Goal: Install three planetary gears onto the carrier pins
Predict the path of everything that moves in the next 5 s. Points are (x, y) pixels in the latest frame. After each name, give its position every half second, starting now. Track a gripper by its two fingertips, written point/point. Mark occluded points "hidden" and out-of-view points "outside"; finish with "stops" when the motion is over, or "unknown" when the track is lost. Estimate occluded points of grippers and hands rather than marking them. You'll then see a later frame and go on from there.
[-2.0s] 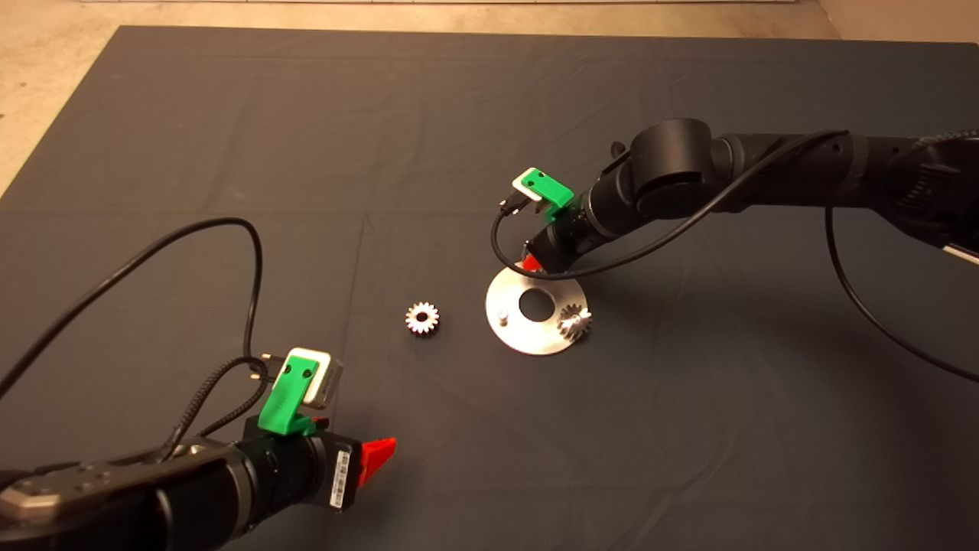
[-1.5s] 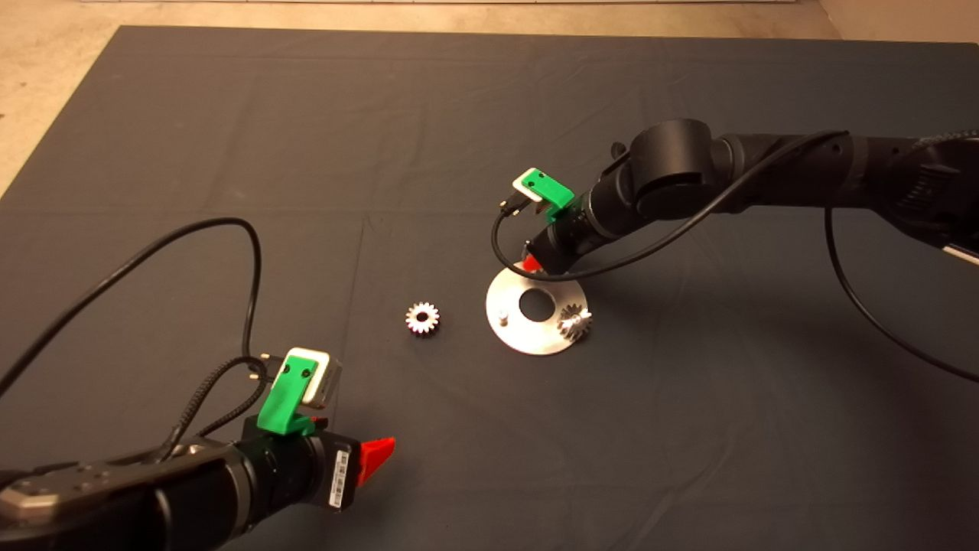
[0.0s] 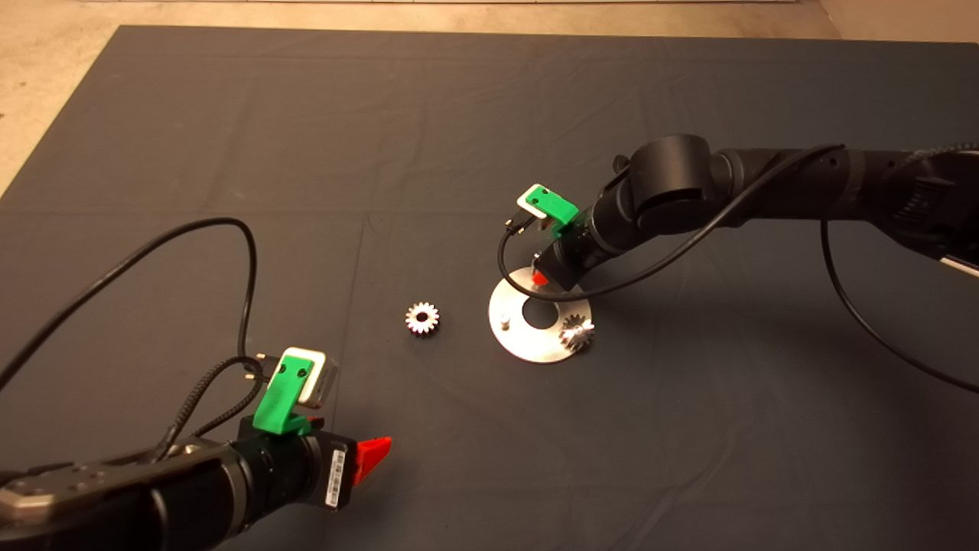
robot's left gripper: (326, 430)/(381, 442) (326, 430)/(381, 442) (326, 430)/(381, 442) (326, 430)/(381, 442) (326, 430)/(381, 442) (326, 430)/(381, 442) (327, 430)/(382, 442) (329, 423)/(385, 436) (330, 421)/(385, 444) (331, 424)/(380, 463) (364, 387)/(402, 429)
robot's right gripper: (539, 278)/(552, 264) (539, 280)/(552, 266) (539, 280)/(553, 266) (538, 281)/(553, 265) (536, 283)/(555, 264) (542, 278)/(561, 258) (552, 256)/(574, 231) (610, 247)/(634, 221) (737, 326)/(767, 290) (795, 373)/(837, 332) (806, 419)/(850, 379)

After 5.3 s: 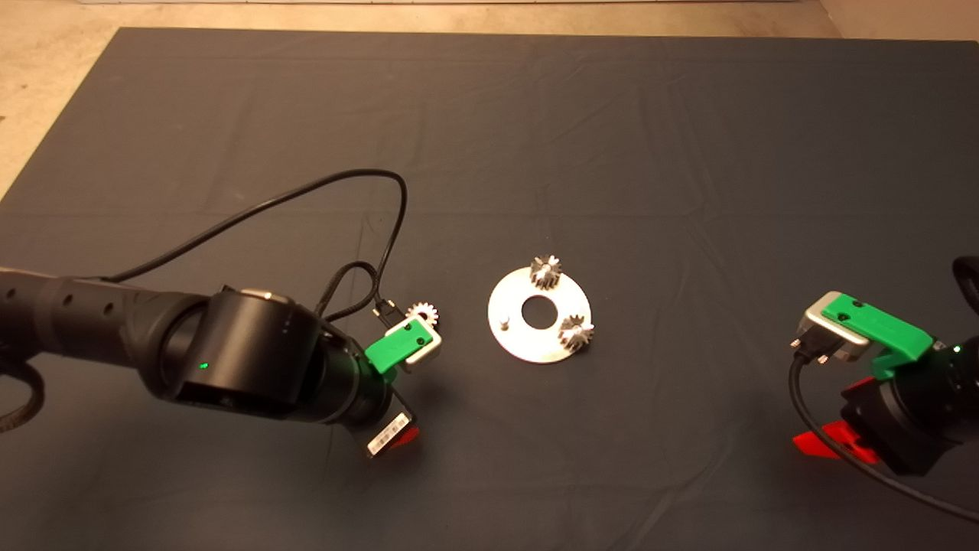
robot's left gripper: (374, 384)/(411, 427) (382, 346)/(417, 388) (380, 333)/(416, 374) (366, 317)/(405, 355) (359, 300)/(402, 332) (374, 310)/(419, 337) (393, 317)/(437, 345) (390, 313)/(434, 340) (401, 307)/(443, 335) stops
robot's right gripper: (804, 444)/(846, 405) (798, 467)/(838, 426) (799, 466)/(838, 426) (782, 429)/(821, 398) (763, 419)/(800, 386) (757, 421)/(793, 387) stops

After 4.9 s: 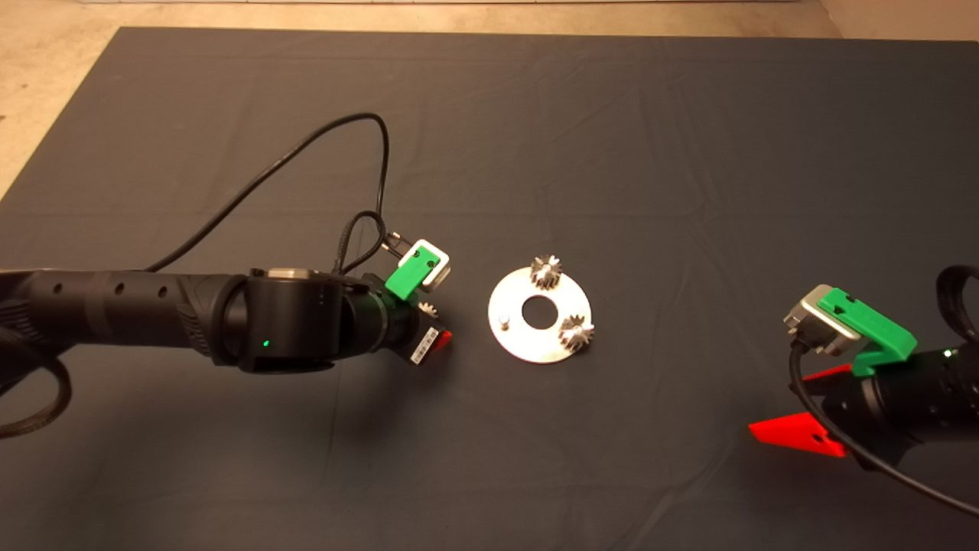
silver planetary gear: (422, 318) (422, 318) (422, 318) (422, 318) (423, 318) (424, 318) (424, 318) (425, 318) (434, 314) (460, 305) (474, 310)
robot's left gripper: (403, 304)/(443, 332) (402, 309)/(442, 337) (402, 313)/(441, 340) (407, 310)/(443, 335) (410, 312)/(439, 333) (414, 315)/(435, 330) (416, 316)/(434, 329) (417, 318)/(432, 328) (431, 315)/(447, 327) (448, 302)/(464, 315) (465, 310)/(481, 323)

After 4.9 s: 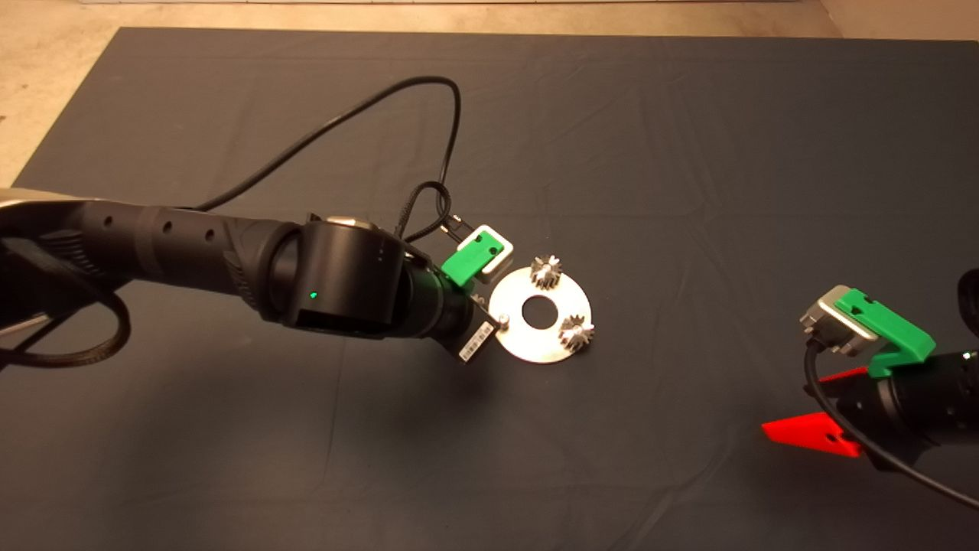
silver planetary gear: (471, 309) (494, 315) (495, 306) (502, 314) stops
robot's left gripper: (462, 308)/(478, 322) (486, 314)/(502, 329) (486, 302)/(502, 315) (493, 312)/(508, 326) (501, 321)/(517, 334) (508, 318)/(524, 331) stops
robot's right gripper: (770, 423)/(806, 390) (770, 423)/(807, 391) (771, 424)/(808, 391) (775, 423)/(812, 391) (781, 423)/(818, 391) (792, 422)/(831, 392) stops

